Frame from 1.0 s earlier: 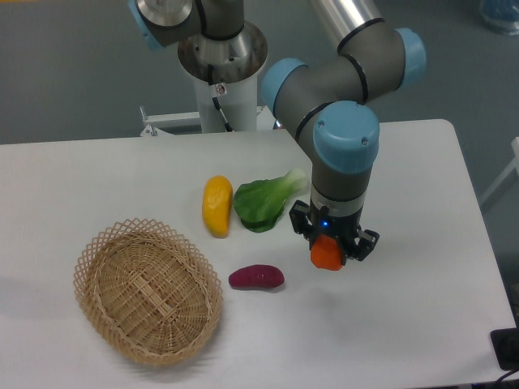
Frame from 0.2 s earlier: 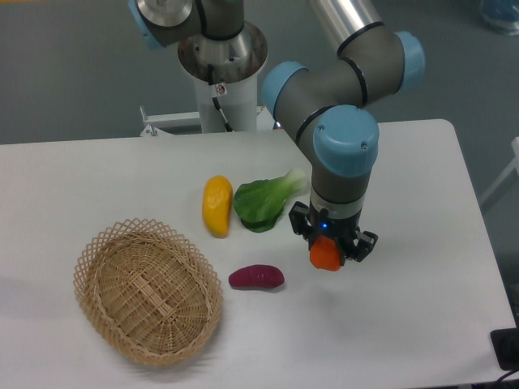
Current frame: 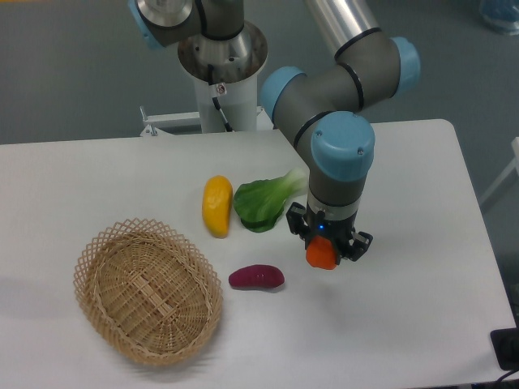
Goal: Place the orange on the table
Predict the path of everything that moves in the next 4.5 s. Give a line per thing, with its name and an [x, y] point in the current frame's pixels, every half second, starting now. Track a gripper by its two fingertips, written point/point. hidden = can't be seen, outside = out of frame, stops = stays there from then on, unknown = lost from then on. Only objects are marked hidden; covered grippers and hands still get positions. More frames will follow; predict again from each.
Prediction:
orange: [322, 252] [309, 254] [306, 254] [314, 254] [323, 253] [325, 250] [319, 252] stops
gripper: [329, 255]/[320, 250] [312, 257]/[304, 254] [308, 257]/[299, 252] [318, 258]/[299, 247] [330, 262]/[293, 242] [357, 258]/[308, 254] [389, 264]/[341, 279] [390, 268]/[342, 283] [387, 246]/[337, 234] [406, 233]/[364, 209]

